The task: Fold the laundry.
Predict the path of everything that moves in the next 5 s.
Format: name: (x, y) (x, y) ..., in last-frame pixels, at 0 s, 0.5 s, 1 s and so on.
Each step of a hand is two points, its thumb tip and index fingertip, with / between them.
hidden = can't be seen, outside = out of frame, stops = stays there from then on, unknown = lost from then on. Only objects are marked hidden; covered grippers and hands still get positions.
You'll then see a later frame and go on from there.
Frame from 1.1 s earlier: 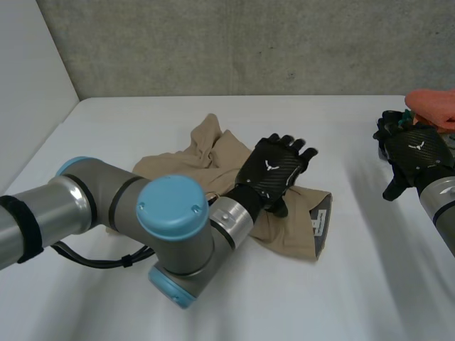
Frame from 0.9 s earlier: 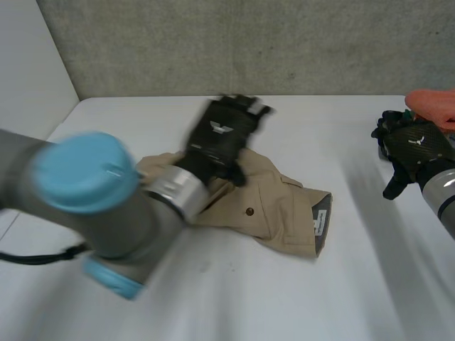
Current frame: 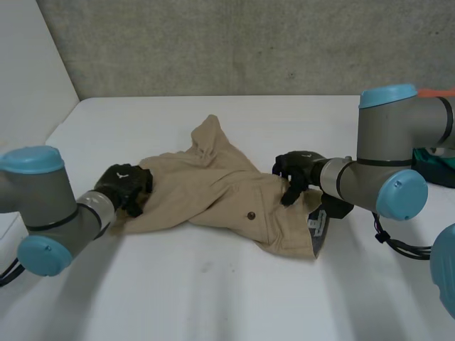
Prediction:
tan shorts: (223, 195) (249, 198) (273, 209) (272, 216) (267, 224) (271, 221) (276, 194) (281, 152) (269, 153) (254, 165) (238, 177)
left black-gloved robot hand: (137, 212)/(149, 189) (151, 212)/(162, 188) (169, 228)/(183, 190) (183, 229)/(191, 212) (167, 250)/(183, 213) (160, 273)/(181, 224) (162, 221)/(179, 179) (164, 118)/(176, 89) (158, 139)/(169, 108) (150, 190)/(162, 154) (142, 241)/(154, 200)
right black-gloved robot hand: (286, 202)/(277, 177) (313, 175)/(297, 153) (336, 184)/(317, 162) (344, 198)/(325, 178) (351, 233)/(329, 206) (355, 225)/(336, 199) (361, 178)/(344, 152) (363, 107)/(348, 82) (358, 128)/(339, 99) (350, 173)/(328, 138) (343, 218)/(317, 177)

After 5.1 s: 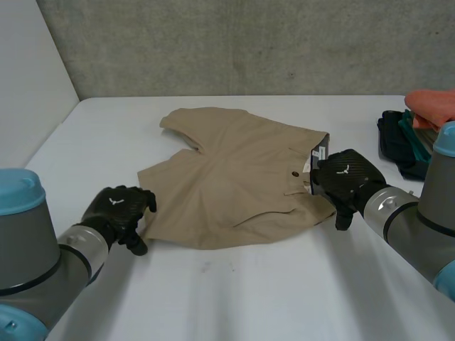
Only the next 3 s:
tan shorts: (235, 179) (235, 178) (243, 210) (252, 199) (254, 191) (251, 185) (251, 185)
left black-gloved robot hand: (141, 251)/(153, 209) (143, 232)/(153, 215) (127, 286)/(143, 264) (168, 189)/(183, 169) (185, 146)/(202, 112) (186, 141)/(209, 82) (187, 195)/(208, 134)
right black-gloved robot hand: (341, 227)/(315, 185) (321, 230)/(296, 205) (360, 260)/(334, 234) (364, 214)/(348, 190) (360, 194)/(346, 158) (350, 190)/(333, 134) (344, 224)/(336, 197)

